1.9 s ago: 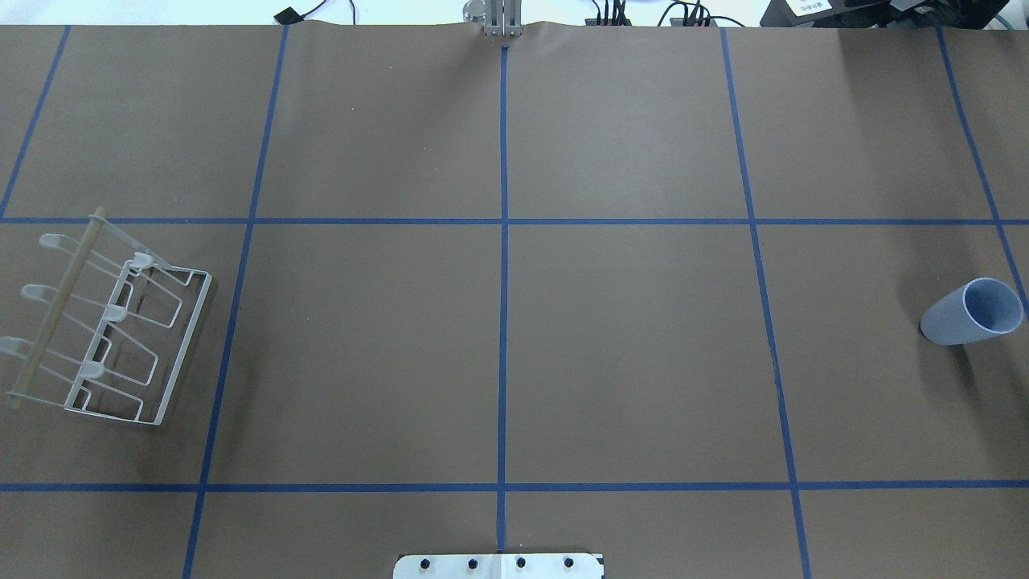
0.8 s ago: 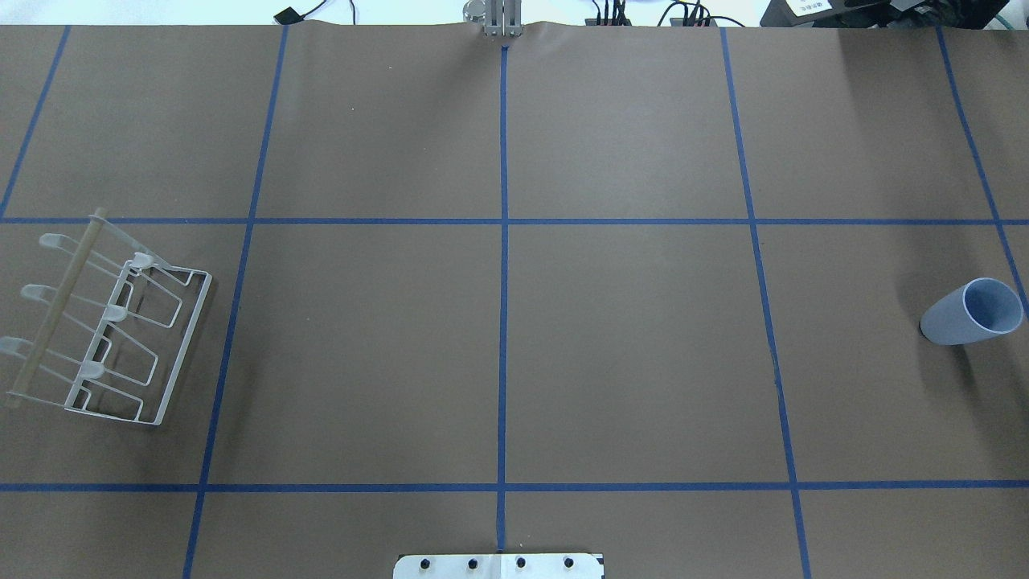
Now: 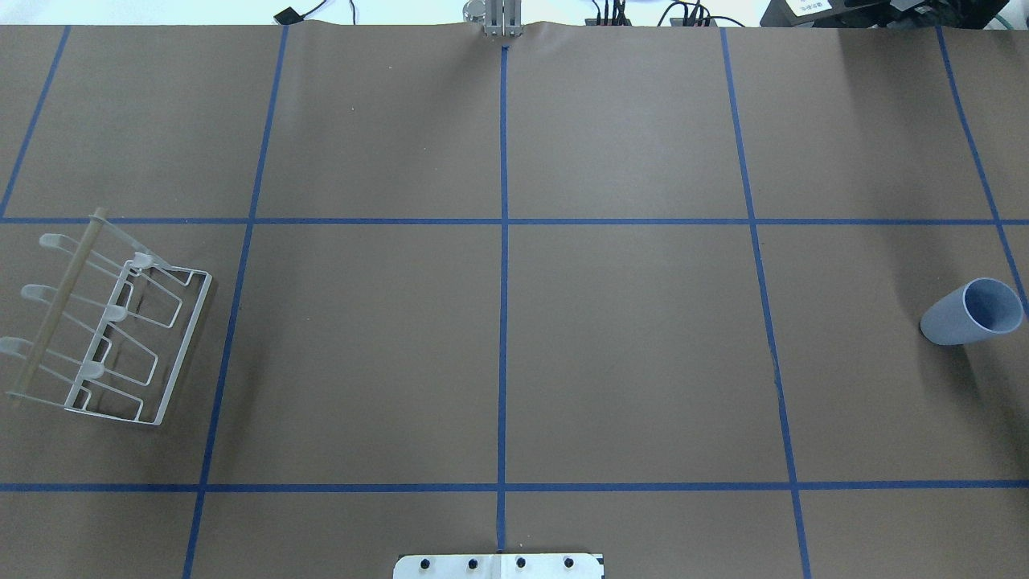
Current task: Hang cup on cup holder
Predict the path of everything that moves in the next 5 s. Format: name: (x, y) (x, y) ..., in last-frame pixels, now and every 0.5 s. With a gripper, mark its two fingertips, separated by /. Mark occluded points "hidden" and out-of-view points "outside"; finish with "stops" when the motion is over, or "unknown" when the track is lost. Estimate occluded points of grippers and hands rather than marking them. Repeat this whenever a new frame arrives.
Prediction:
light blue cup: (971, 312) (971, 312) (971, 312) (971, 312) (971, 312) (971, 312) (965, 309) (941, 276) (856, 185) (778, 139) (722, 154)
robot's left gripper: outside outside outside outside outside outside outside outside outside outside/(3, 82) (89, 106)/(120, 85)
robot's right gripper: outside outside (1027, 262)/outside (1001, 284)/outside (984, 303)/(1027, 281) (984, 310)/(1019, 292) (991, 301)/(996, 298) (971, 271)/(973, 270) (888, 180)/(890, 180) (809, 140)/(811, 140) (748, 165)/(749, 167)

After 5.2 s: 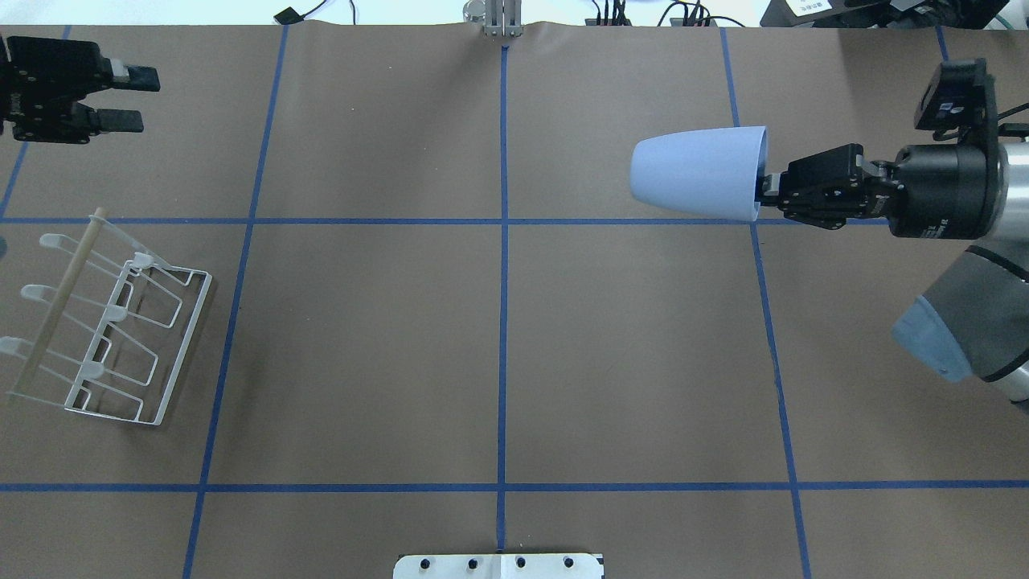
light blue cup: (701, 172) (628, 216) (554, 234) (525, 246) (518, 253) (515, 257) (513, 260) (510, 263) (505, 265) (497, 255) (469, 208)
robot's left gripper: (143, 118)/(159, 81) (255, 131)/(250, 63) (346, 175)/(328, 94) (416, 226)/(398, 145) (455, 262)/(440, 183) (474, 289)/(464, 213) (480, 294)/(471, 219) (482, 286)/(474, 227) (478, 287)/(470, 231) (473, 282)/(465, 225) (438, 226)/(440, 182)
robot's right gripper: (731, 189)/(731, 191) (658, 232)/(658, 234) (585, 253)/(585, 254) (558, 265)/(557, 267) (553, 271)/(552, 272) (550, 277)/(550, 278) (549, 278)/(548, 279) (546, 282)/(545, 287) (565, 275)/(554, 302) (599, 252)/(586, 283) (690, 152)/(691, 186)

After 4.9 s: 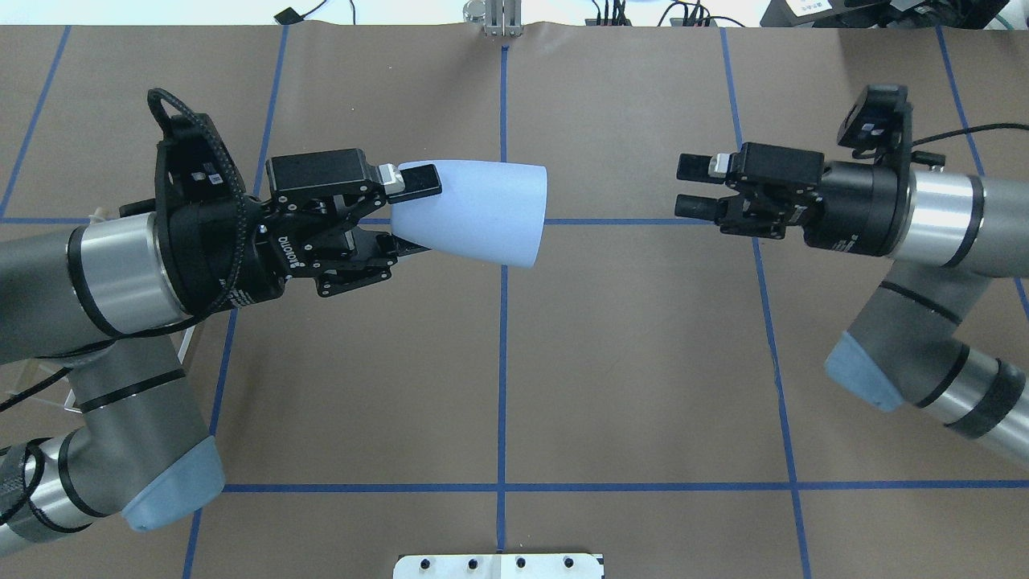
light blue cup: (471, 211) (434, 179) (341, 145) (248, 112) (192, 162) (136, 213) (123, 230) (132, 231) (131, 237) (133, 244) (155, 259)
robot's left gripper: (441, 230)/(440, 183) (404, 181)/(427, 153) (318, 134)/(363, 120) (194, 99)/(255, 106) (106, 121)/(170, 137) (85, 186)/(146, 200) (82, 201)/(142, 213) (95, 201)/(152, 212) (96, 205)/(153, 217) (95, 215)/(150, 226) (104, 218)/(163, 230)
robot's right gripper: (679, 165)/(677, 199) (776, 81)/(806, 104) (895, 55)/(945, 58) (976, 101)/outside (1027, 153)/outside outside stops

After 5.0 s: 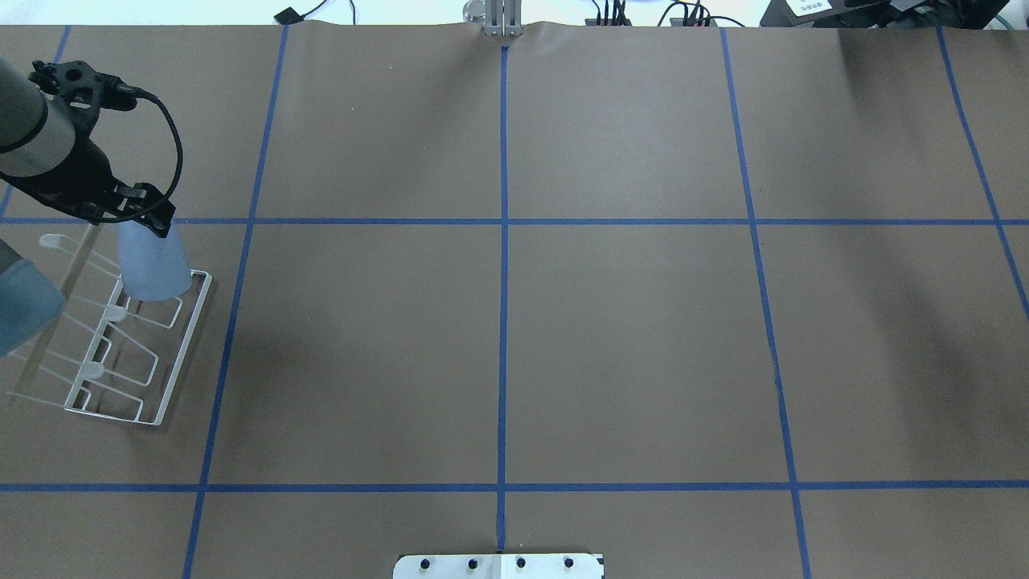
light blue cup: (153, 257) (173, 275) stops
robot's left gripper: (105, 218)/(162, 229) (89, 205)/(157, 216) (38, 167)/(108, 172) outside outside outside outside outside outside outside outside

